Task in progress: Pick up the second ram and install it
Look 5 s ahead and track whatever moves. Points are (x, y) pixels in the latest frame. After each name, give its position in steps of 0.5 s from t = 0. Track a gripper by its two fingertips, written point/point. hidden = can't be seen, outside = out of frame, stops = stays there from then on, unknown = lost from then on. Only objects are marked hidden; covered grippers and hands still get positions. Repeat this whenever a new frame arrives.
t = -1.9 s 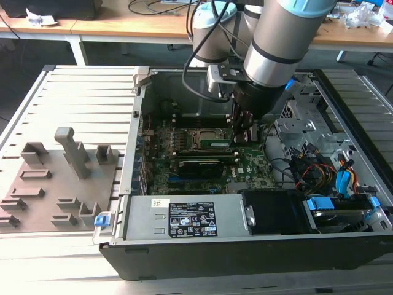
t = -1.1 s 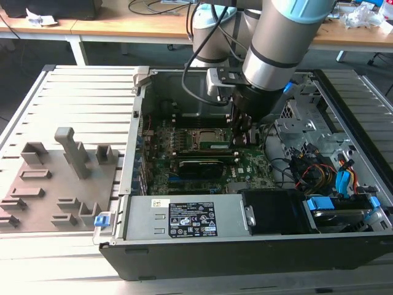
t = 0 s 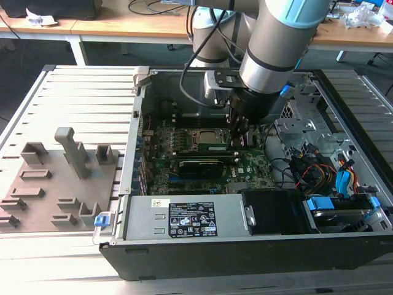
green RAM stick: (226, 147) (222, 147) (215, 147) (208, 148) (208, 149) stops
robot gripper: (232, 147)/(233, 145) (227, 147)/(229, 145) (219, 147)/(221, 145) (212, 148)/(214, 145) (211, 149)/(213, 146) stops

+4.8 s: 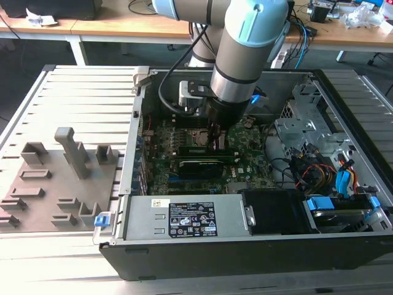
robot gripper: (210, 151)/(212, 148) (210, 151)/(212, 149) (210, 151)/(212, 149) (210, 151)/(212, 149) (210, 151)/(212, 149) (210, 152)/(212, 149) (210, 152)/(212, 149) (210, 148)/(212, 144) (211, 144)/(213, 140) (211, 140)/(213, 135) (213, 138)/(215, 133)

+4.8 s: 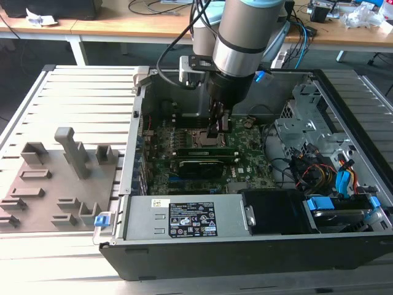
robot gripper: (211, 137)/(213, 132) (217, 139)/(219, 135) (223, 142)/(224, 138) (228, 144)/(230, 141) (229, 146)/(231, 143) (222, 146)/(223, 143) (214, 147)/(216, 144) (207, 147)/(209, 145) (201, 148)/(203, 146) (196, 149)/(198, 147) (201, 147)/(203, 145)

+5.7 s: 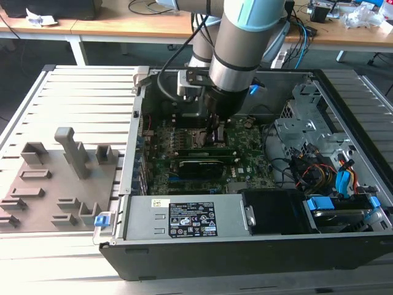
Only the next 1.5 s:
robot gripper: (208, 144)/(210, 142) (210, 142)/(212, 140) (210, 137)/(212, 135) (211, 130)/(212, 128)

